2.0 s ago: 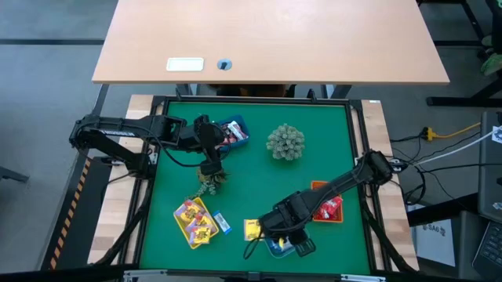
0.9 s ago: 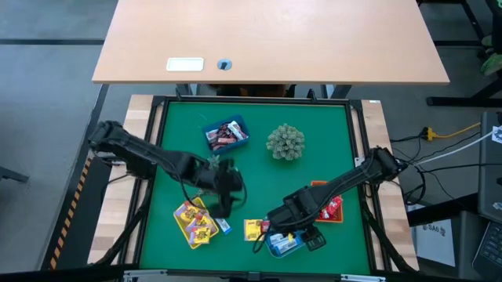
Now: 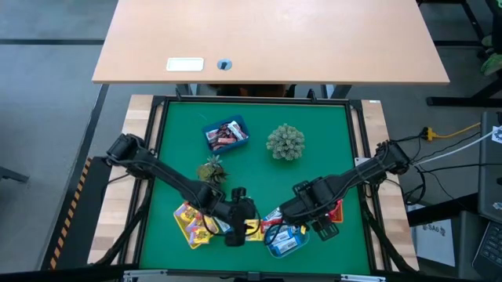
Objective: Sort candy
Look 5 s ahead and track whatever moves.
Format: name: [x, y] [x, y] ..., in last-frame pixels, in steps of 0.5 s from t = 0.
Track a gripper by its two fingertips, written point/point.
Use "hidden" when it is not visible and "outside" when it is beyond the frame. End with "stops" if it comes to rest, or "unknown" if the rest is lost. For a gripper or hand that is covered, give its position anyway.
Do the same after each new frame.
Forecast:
yellow candy packet: [253, 230] [253, 230] [255, 230] [256, 229] [260, 219] [262, 202] [253, 197] hidden [199, 213] [198, 212] hidden
blue and white candy bar: [273, 215] [273, 215] [275, 213] [275, 213] [278, 210] [285, 203] stops
robot's left gripper: [253, 216]/[253, 228] [251, 218]/[250, 229] [253, 221]/[252, 231] [252, 227]/[252, 228] [256, 217]/[256, 217] [263, 200]/[263, 200] [240, 201]/[240, 201] [188, 215]/[188, 216] [188, 209]/[189, 215] [198, 198]/[201, 205] [207, 188]/[210, 195]
robot's right gripper: [316, 223]/[308, 210] [318, 225]/[310, 212] [322, 232]/[313, 218] [321, 231]/[313, 218] [320, 233]/[311, 219] [319, 232]/[310, 219] [317, 228]/[308, 215] [311, 229]/[303, 216] [310, 230]/[302, 217] [315, 219]/[307, 206] [298, 210]/[293, 197]

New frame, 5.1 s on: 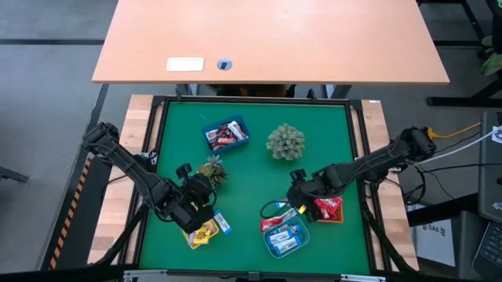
blue and white candy bar: [285, 203] [285, 203] [285, 203] [286, 203] [286, 205] [286, 205] [285, 205] [281, 204] [285, 226] [286, 232] [286, 233]
robot's left gripper: [209, 184]/[212, 191] [215, 177]/[218, 184] [223, 173]/[225, 180] stops
robot's right gripper: [297, 207]/[292, 195] [295, 207]/[292, 195] [290, 208]/[286, 196] [290, 209]/[287, 197] [290, 208]/[288, 200] [290, 206]/[288, 201] [290, 206]/[288, 200] [285, 206]/[283, 200] [291, 228]/[288, 222] [296, 238]/[293, 231] [297, 241]/[290, 229]

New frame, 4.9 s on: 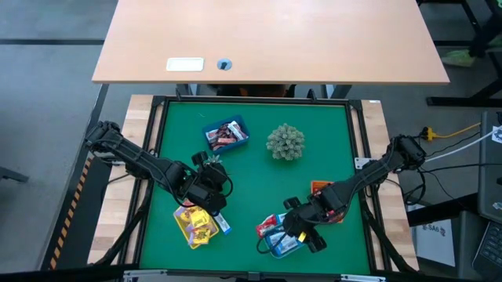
blue and white candy bar: [222, 222] [222, 222] hidden hidden hidden hidden hidden hidden hidden [280, 237] [281, 238]
robot's left gripper: [223, 173]/[226, 180] [240, 200]/[239, 209] [239, 221]/[234, 230] [230, 224]/[223, 231] [228, 221]/[221, 228] [228, 222]/[221, 228] [227, 223]/[224, 227] [243, 223]/[240, 227] [275, 226]/[272, 232] [289, 240]/[287, 245] [290, 238]/[286, 248]
robot's right gripper: [297, 240]/[291, 230] [298, 242]/[290, 228] [298, 242]/[290, 228] [298, 242]/[290, 228] [297, 241]/[290, 228] [297, 241]/[290, 228] [299, 243]/[291, 229] [304, 244]/[296, 230] [315, 225]/[306, 211] stops

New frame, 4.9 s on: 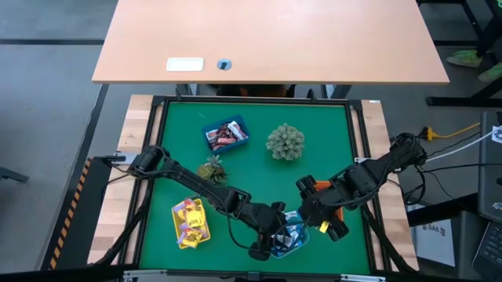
robot's left gripper: [289, 239]/[286, 247] [290, 235]/[285, 247] [277, 222]/[273, 233] [261, 217]/[257, 227] [261, 223]/[257, 234] [264, 225]/[260, 235] [264, 227]/[261, 234] [263, 231]/[263, 231] [265, 226]/[265, 226] [264, 225]/[264, 226] [270, 226]/[268, 234]

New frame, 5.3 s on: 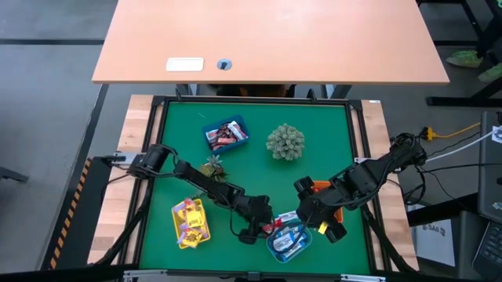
red candy packet: [271, 225] [271, 224] [271, 224] [271, 218] [272, 209] [274, 200] [276, 191] stops
robot's left gripper: [271, 226]/[268, 235] [270, 223]/[267, 232] [269, 220]/[267, 229] [269, 216]/[267, 225] [271, 199]/[270, 208] [272, 189]/[272, 198] [274, 185]/[274, 193] [277, 184]/[277, 194] [251, 177]/[250, 188] stops
robot's right gripper: [309, 226]/[299, 211] [309, 226]/[299, 211] [309, 226]/[299, 211] [309, 226]/[299, 211] [309, 226]/[299, 211] [309, 226]/[299, 211] [307, 222]/[298, 206] [308, 213]/[300, 198] [300, 200]/[294, 185] [280, 188]/[278, 174] [279, 190]/[277, 178]

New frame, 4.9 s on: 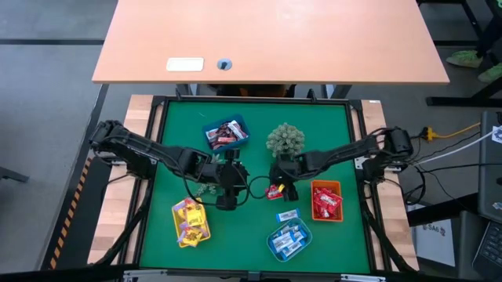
red candy packet: [275, 190] [275, 190] [280, 190] [311, 205] [324, 210] stops
robot's right gripper: [279, 189]/[277, 177] [280, 191]/[278, 183] [285, 192]/[285, 191] [316, 202]/[316, 202] [335, 202]/[335, 201] [335, 206]/[335, 197] [326, 209]/[325, 198] [290, 209]/[288, 198] [284, 213]/[281, 202] [290, 223]/[285, 213] [288, 219]/[284, 210]

